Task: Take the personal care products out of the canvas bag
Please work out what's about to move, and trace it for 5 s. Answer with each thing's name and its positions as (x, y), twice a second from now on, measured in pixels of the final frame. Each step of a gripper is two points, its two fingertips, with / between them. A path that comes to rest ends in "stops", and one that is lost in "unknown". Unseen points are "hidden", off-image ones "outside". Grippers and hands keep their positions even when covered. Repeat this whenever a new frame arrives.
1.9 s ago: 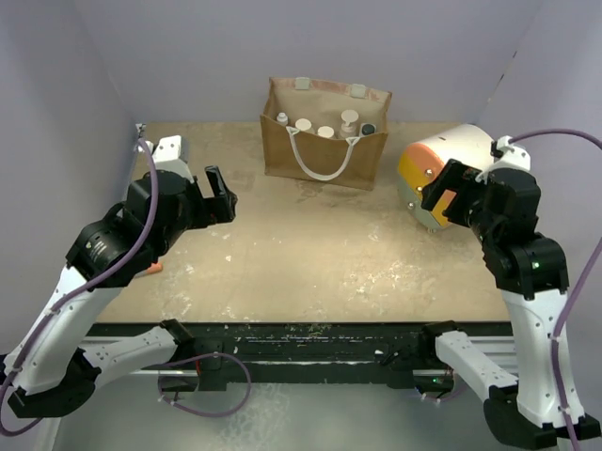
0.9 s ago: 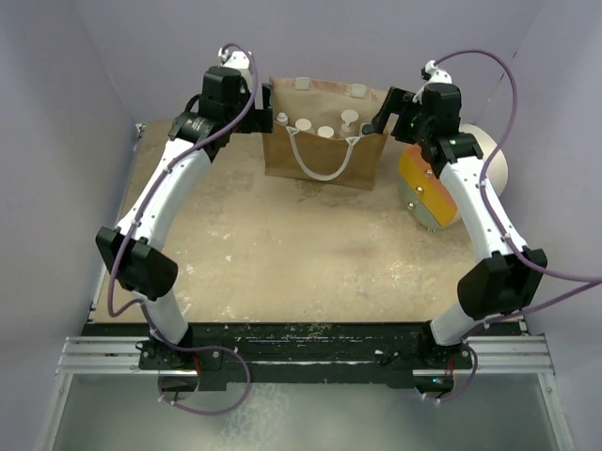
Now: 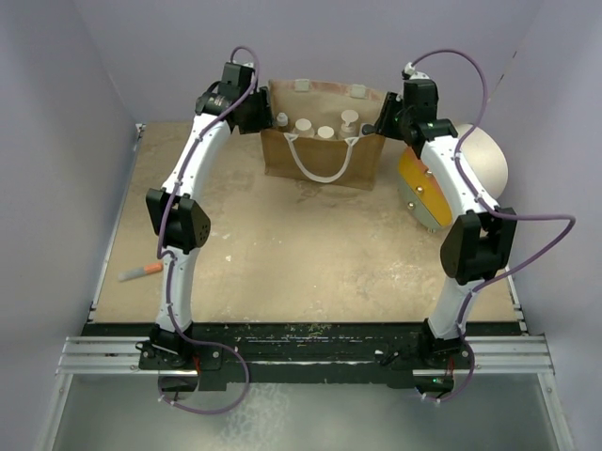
brown canvas bag: (325, 134) (324, 138) (316, 162) (297, 227) (296, 244) (294, 254) (295, 258) stops
beige pump bottle: (347, 142) (346, 146) (339, 173) (323, 241) (321, 248) stops
white bottle with dark cap: (364, 148) (363, 152) (357, 178) (344, 242) (343, 249) stops
green bottle with cream cap: (325, 148) (323, 152) (319, 167) hidden (296, 263) stops
cream bottle with cream cap: (303, 142) (302, 146) (292, 176) (271, 248) (270, 258) stops
small amber bottle with white cap: (283, 136) (281, 140) (271, 170) (250, 239) (247, 259) (245, 268) stops
robot's left gripper: (259, 129)/(274, 125) (271, 134)/(273, 134) (264, 155)/(266, 155) (243, 225)/(245, 224) (233, 252)/(249, 243) (231, 277)/(252, 265) (235, 304)/(253, 292) (240, 311)/(256, 298) (237, 308)/(254, 295) (237, 305)/(255, 291) (235, 299)/(254, 286)
robot's right gripper: (375, 127)/(386, 129) (373, 139)/(374, 140) (370, 162)/(371, 162) (359, 222)/(360, 222) (359, 241)/(371, 242) (354, 238)/(375, 238) (355, 283)/(375, 287) (357, 271)/(386, 278) (364, 205)/(393, 199) (313, 235)/(345, 223) (313, 237)/(335, 226)

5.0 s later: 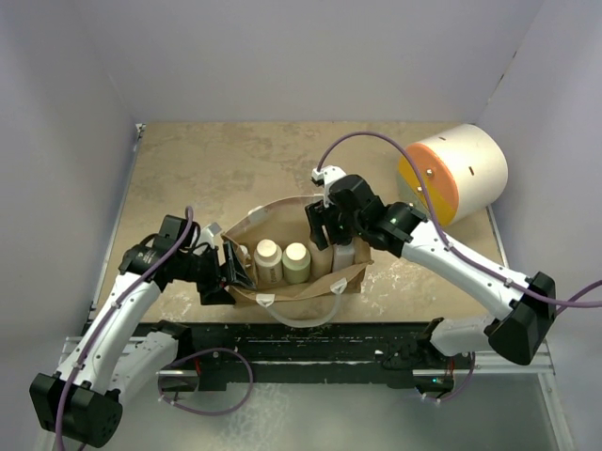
beige pump bottle: (321, 251) (321, 251) (321, 251) (321, 249) (321, 241) (322, 228) (327, 206) (334, 187) (341, 168) (371, 142) (366, 149)
robot's left gripper: (235, 299)/(254, 286) (233, 298)/(253, 285) (232, 298)/(252, 284) (235, 300)/(253, 286) (233, 297)/(252, 283) (233, 295)/(253, 281) (235, 292)/(255, 277) (236, 291)/(256, 276) (236, 287)/(257, 273) (234, 287)/(256, 274) (231, 283)/(254, 271)
robot's right gripper: (312, 237)/(333, 226) (313, 236)/(329, 227) (313, 240)/(328, 232) (312, 237)/(328, 228) (311, 226)/(328, 219) (313, 211)/(331, 205) (321, 179)/(341, 174) (320, 155)/(341, 151) (326, 131)/(348, 128) (359, 103)/(381, 103) (353, 118)/(371, 119)

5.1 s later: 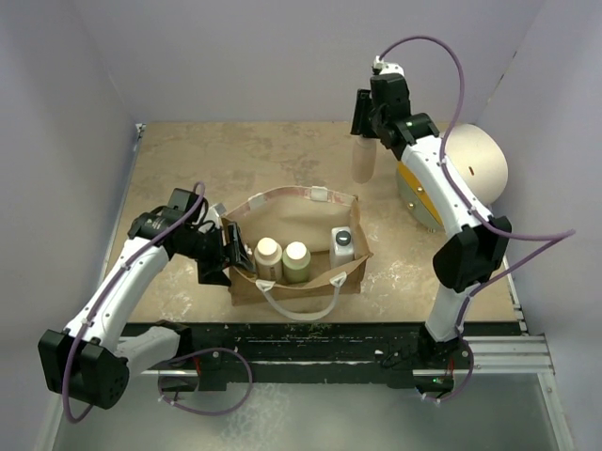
beige pump bottle: (364, 151) (364, 163) (370, 167) stops
white bottle with dark cap: (343, 251) (343, 251) (343, 251) (343, 251) (343, 251) (343, 251) (343, 251) (342, 251) (339, 248) (334, 242) (338, 217)
robot's left gripper: (231, 281)/(254, 270) (230, 277)/(254, 266) (226, 277)/(253, 266) (230, 285)/(255, 272) (232, 286)/(256, 272) (231, 285)/(256, 271) (231, 284)/(256, 269) (231, 278)/(256, 263) (227, 269)/(252, 253) (223, 272)/(248, 257) (221, 277)/(246, 262)
robot's right gripper: (355, 124)/(372, 125) (361, 138)/(377, 142) (359, 139)/(389, 151) (373, 172)/(407, 179) (309, 233)/(341, 223) (322, 247)/(358, 241) (326, 243)/(359, 242) (330, 244)/(349, 243) (331, 242)/(348, 242) (329, 232)/(347, 235) (341, 204)/(355, 215)

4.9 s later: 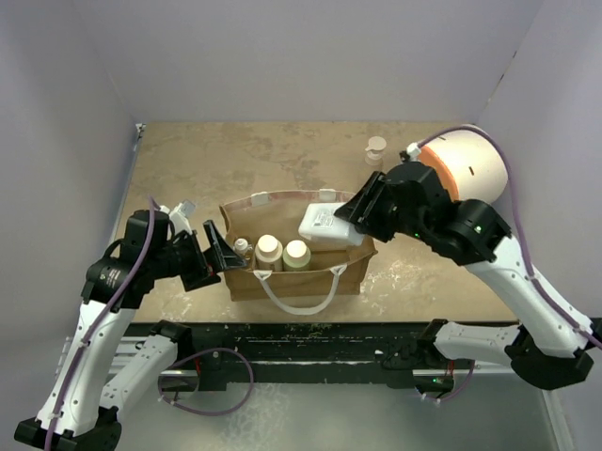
white bottle with dark cap: (334, 225) (370, 161) (404, 179) (390, 189) (383, 187) (381, 187) (377, 190) (377, 195) (378, 197) (383, 195) (384, 195)
robot's left gripper: (221, 277)/(246, 262) (220, 279)/(245, 264) (220, 274)/(245, 258) (216, 270)/(244, 255) (214, 267)/(244, 251) (214, 266)/(243, 250) (214, 265)/(243, 250) (212, 265)/(242, 250) (211, 267)/(241, 252) (217, 272)/(245, 258) (223, 291)/(249, 275)
robot's right gripper: (338, 212)/(354, 221) (379, 151)/(394, 163) (404, 183)/(422, 193) (399, 181)/(409, 195) (385, 177)/(394, 191) (382, 177)/(391, 191) (377, 183)/(386, 197) (375, 191)/(383, 205) (376, 183)/(386, 203) (379, 166)/(398, 194) (364, 175)/(396, 185)

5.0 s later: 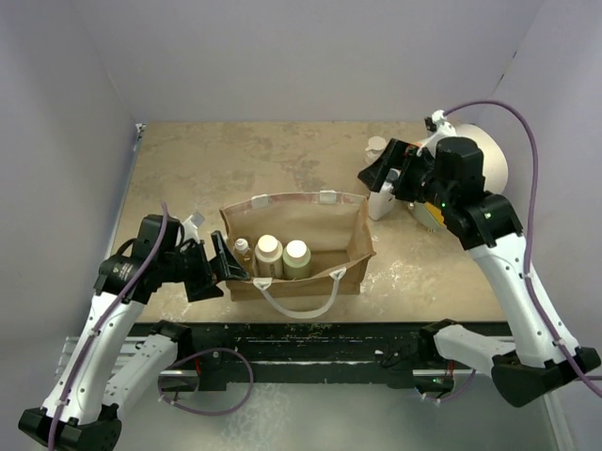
brown canvas bag: (296, 248) (294, 257) (292, 264) (293, 259) (293, 254) (293, 254) (294, 253) (295, 252) stops
green bottle with cream cap: (296, 260) (296, 260) (296, 260) (296, 260) (296, 260) (296, 259) (297, 249) (294, 232) (328, 176) (367, 197) (393, 215)
robot's left gripper: (224, 291)/(249, 276) (228, 309)/(251, 294) (230, 314)/(253, 299) (228, 309)/(252, 294) (227, 309)/(251, 294) (226, 308)/(250, 293) (227, 306)/(252, 290) (229, 304)/(253, 288) (229, 302)/(253, 286) (230, 299)/(255, 283) (231, 291)/(256, 275)
robot's right gripper: (359, 175)/(390, 182) (282, 268)/(307, 251) (298, 288)/(327, 272) (287, 264)/(319, 249) (282, 270)/(309, 254) (287, 265)/(310, 252) (290, 250)/(315, 242) (290, 227)/(315, 225) (323, 170)/(351, 172) (376, 188)/(405, 194) (379, 202)/(406, 209)

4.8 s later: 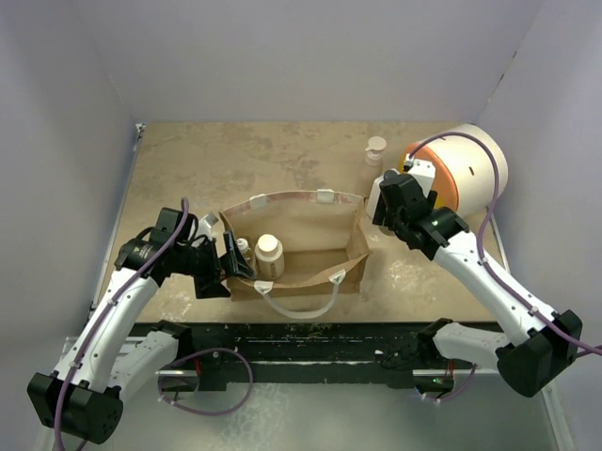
cream bottle with cream cap: (269, 257) (269, 257) (269, 257) (269, 257) (269, 257) (269, 257) (269, 257) (269, 257) (269, 257) (268, 254) (272, 243)
robot's left gripper: (231, 292)/(256, 277) (231, 290)/(256, 274) (230, 289)/(256, 272) (227, 289)/(252, 274) (230, 305)/(253, 289) (231, 306)/(254, 290) (231, 307)/(254, 291) (225, 313)/(250, 297) (223, 312)/(249, 296) (224, 310)/(250, 294) (223, 307)/(249, 291)
robot's right gripper: (383, 212)/(410, 218) (384, 216)/(409, 222) (381, 212)/(405, 218) (383, 207)/(415, 215) (365, 211)/(395, 213) (272, 236)/(299, 221) (260, 272)/(289, 250) (259, 275)/(285, 253) (258, 261)/(280, 237) (257, 260)/(273, 239) (262, 255)/(278, 237)

